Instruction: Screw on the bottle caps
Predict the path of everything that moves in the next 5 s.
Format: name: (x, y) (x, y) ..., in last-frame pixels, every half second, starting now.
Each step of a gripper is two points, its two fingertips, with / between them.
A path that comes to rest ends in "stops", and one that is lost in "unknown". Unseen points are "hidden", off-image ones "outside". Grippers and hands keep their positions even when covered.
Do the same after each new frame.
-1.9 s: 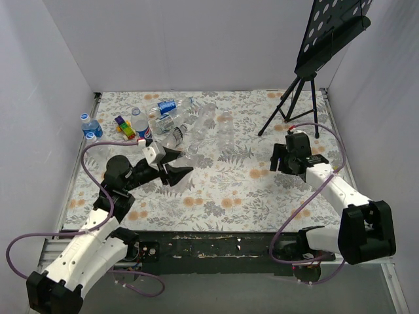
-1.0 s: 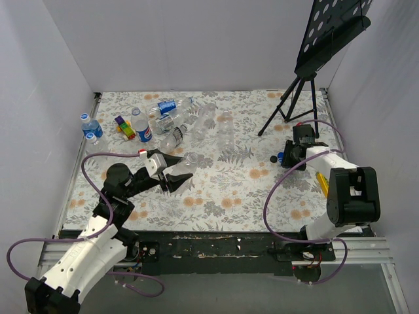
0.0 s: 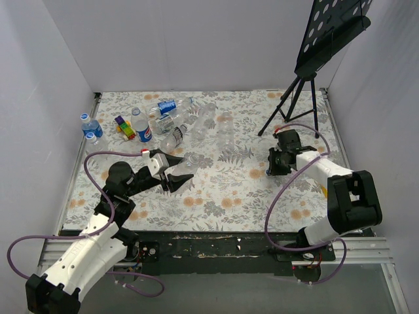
clear plastic bottle: (181, 171) (181, 172) (181, 172) (183, 177) (185, 182) (187, 186) (188, 188) (189, 190) (190, 194) (189, 193) (188, 190)
robot's left gripper: (187, 160)/(193, 173) (187, 161)/(193, 174) (187, 161)/(193, 174) (188, 162)/(194, 176) (195, 177)/(197, 192) (196, 179)/(198, 193) (198, 182)/(199, 197) (199, 185)/(200, 199) (201, 189)/(201, 204) (200, 191)/(200, 205) (196, 185)/(198, 199)
robot's right gripper: (269, 174)/(273, 174) (260, 174)/(272, 173) (259, 177)/(268, 175) (260, 178)/(266, 176) (232, 165)/(236, 160) (215, 183)/(216, 175) (210, 187)/(211, 178) (207, 190)/(207, 181) (209, 195)/(208, 186) (208, 195)/(206, 187) (201, 187)/(205, 181)

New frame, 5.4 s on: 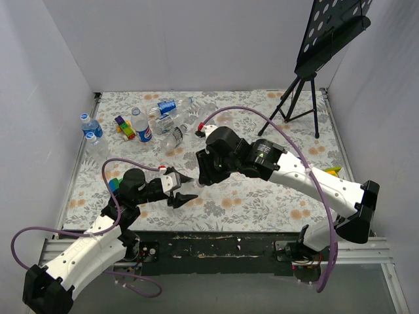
clear plastic bottle: (187, 188) (193, 188) (196, 195) (198, 200) (198, 200) (198, 193) (197, 176) (195, 160) (189, 149) (191, 155) (193, 162)
blue bottle cap: hidden hidden hidden (215, 189) (215, 189) (215, 189) hidden hidden (201, 134) (205, 139) (209, 144)
robot's left gripper: (195, 181)/(198, 195) (201, 181)/(204, 194) (207, 190)/(205, 204) (207, 192)/(205, 205) (207, 191)/(205, 205) (207, 190)/(205, 204) (203, 167)/(207, 180) (201, 152)/(207, 164) (192, 141)/(200, 151) (200, 148)/(204, 159) (203, 153)/(206, 165)
robot's right gripper: (199, 181)/(207, 177) (208, 176)/(222, 155) (222, 195)/(221, 173) (218, 194)/(215, 180) (216, 196)/(213, 184) (215, 194)/(213, 185) (213, 169)/(216, 163) (209, 154)/(216, 150) (221, 146)/(234, 130) (225, 144)/(227, 128) (211, 152)/(209, 137)

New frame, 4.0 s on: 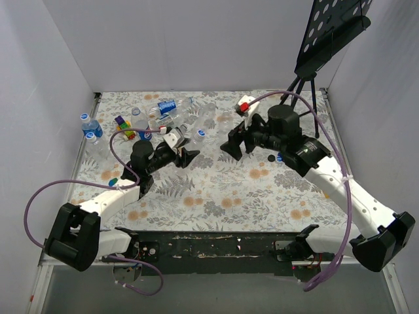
clear plastic bottle: (189, 149) (191, 156) (193, 162) (195, 167) (196, 167) (196, 160) (201, 164) (204, 170) (205, 167) (203, 163) (203, 163)
blue bottle cap: (201, 133) (205, 139) (209, 144) (212, 148) hidden (211, 140) (214, 147) (215, 150) (213, 147) (210, 141) (210, 141)
robot's left gripper: (192, 141)/(200, 151) (200, 148)/(204, 159) (203, 153)/(206, 165) (204, 154)/(206, 166) (202, 154)/(208, 166) (199, 150)/(207, 161) (208, 157)/(211, 169) (210, 155)/(212, 167) (208, 153)/(212, 164) (206, 147)/(210, 159) (205, 147)/(210, 158)
robot's right gripper: (221, 145)/(234, 129) (225, 144)/(227, 128) (211, 152)/(209, 137) (211, 155)/(209, 145) (210, 151)/(212, 149) (205, 153)/(215, 145) (219, 150)/(222, 136) (216, 161)/(215, 145) (214, 160)/(214, 145) (215, 160)/(215, 144) (212, 152)/(215, 136)

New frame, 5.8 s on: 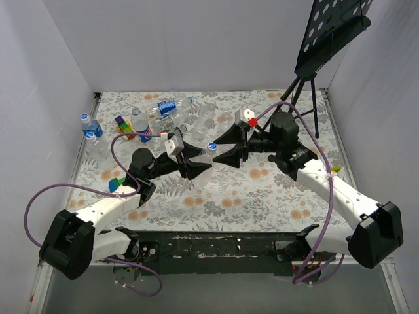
clear plastic bottle: (204, 167) (200, 161) (201, 168) (201, 171) (198, 169) (195, 166) (198, 159) (206, 176) (208, 183) (206, 180) (202, 173)
blue bottle cap: (212, 146) (208, 140) (212, 148) hidden hidden hidden (211, 142) (218, 158) (219, 165) hidden hidden
robot's left gripper: (206, 151)/(211, 162) (200, 145)/(206, 155) (208, 156)/(211, 168) (209, 158)/(212, 170) (208, 156)/(211, 168) (195, 153)/(204, 162) (200, 144)/(208, 155) (214, 167)/(215, 179) (215, 170)/(214, 182) (215, 171)/(214, 182) (205, 157)/(210, 169)
robot's right gripper: (212, 159)/(213, 143) (212, 173)/(211, 157) (216, 150)/(216, 134) (215, 159)/(213, 145) (212, 154)/(211, 148) (202, 152)/(207, 148) (215, 141)/(225, 134) (224, 157)/(226, 142) (219, 169)/(218, 157) (217, 170)/(216, 164) (211, 156)/(214, 151)

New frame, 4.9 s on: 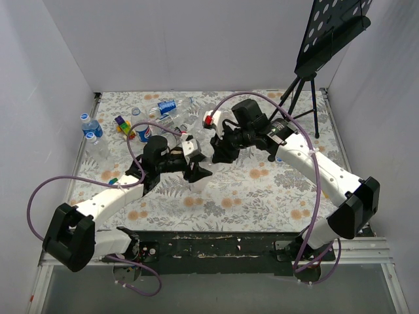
clear plastic bottle: (203, 175) (198, 166) (202, 160) (200, 170) (198, 174) (198, 164) (196, 162) (197, 166) (203, 179) (203, 181) (197, 169)
blue bottle cap: hidden hidden hidden (215, 158) hidden hidden hidden (209, 151) (217, 164) (217, 166) (209, 154)
robot's left gripper: (208, 160)/(212, 172) (197, 153)/(207, 166) (203, 148)/(210, 170) (209, 158)/(212, 179) (212, 165)/(212, 179) (204, 153)/(211, 166) (194, 147)/(205, 158) (202, 147)/(210, 160) (214, 166)/(216, 181) (215, 167)/(216, 182) (205, 158)/(212, 172)
robot's right gripper: (213, 159)/(215, 154) (208, 153)/(213, 150) (217, 149)/(220, 144) (213, 162)/(214, 155) (211, 166)/(211, 159) (207, 153)/(211, 149) (203, 148)/(209, 146) (214, 147)/(225, 134) (216, 166)/(216, 151) (214, 169)/(214, 162) (211, 160)/(213, 155)

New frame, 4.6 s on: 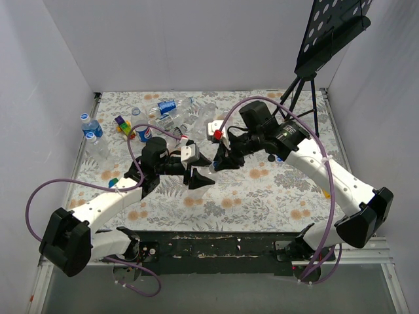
clear plastic bottle: (203, 181) (195, 165) (178, 151) (136, 144) (116, 148) (117, 148) (123, 151) stops
blue bottle cap: (216, 166) (206, 150) (185, 136) (135, 130) (111, 135) (111, 136) (119, 139) stops
robot's left gripper: (214, 167)/(215, 181) (202, 155)/(210, 168) (176, 134)/(189, 142) (131, 137)/(147, 136) (110, 144)/(125, 140) (110, 142)/(125, 139) (117, 145)/(132, 144) (118, 145)/(133, 143) (117, 145)/(134, 143) (111, 146)/(133, 142) (109, 147)/(134, 141)
robot's right gripper: (214, 168)/(213, 162) (212, 158)/(214, 156) (218, 155)/(231, 143) (228, 165)/(243, 151) (231, 170)/(246, 153) (230, 172)/(244, 154) (229, 175)/(241, 155) stops

